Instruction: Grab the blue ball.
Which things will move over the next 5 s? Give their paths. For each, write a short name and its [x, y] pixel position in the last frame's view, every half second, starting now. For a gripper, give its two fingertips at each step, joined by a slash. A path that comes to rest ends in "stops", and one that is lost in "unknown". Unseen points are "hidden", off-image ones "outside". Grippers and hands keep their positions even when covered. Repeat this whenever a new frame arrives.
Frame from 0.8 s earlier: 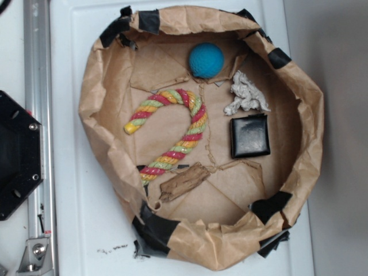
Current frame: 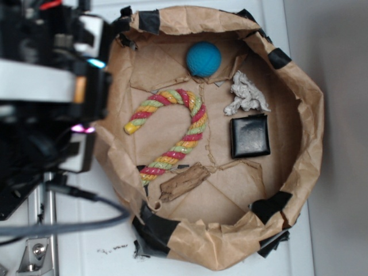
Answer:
black robot gripper: [95, 34]/[85, 153] [205, 42]/[170, 76] [217, 60]/[178, 101] [213, 64]/[177, 116] [207, 49]/[170, 99] [198, 38]/[160, 88] [200, 41]/[161, 91] [213, 49]/[172, 95] [237, 52]/[192, 92] [238, 49]/[196, 85] [236, 46]/[200, 78]

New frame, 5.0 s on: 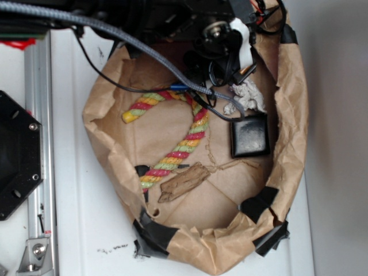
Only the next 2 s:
black robot gripper: [236, 46]/[200, 78] [232, 46]/[199, 75] [222, 59]/[191, 88] [205, 86]/[175, 118] [201, 83]/[175, 118]

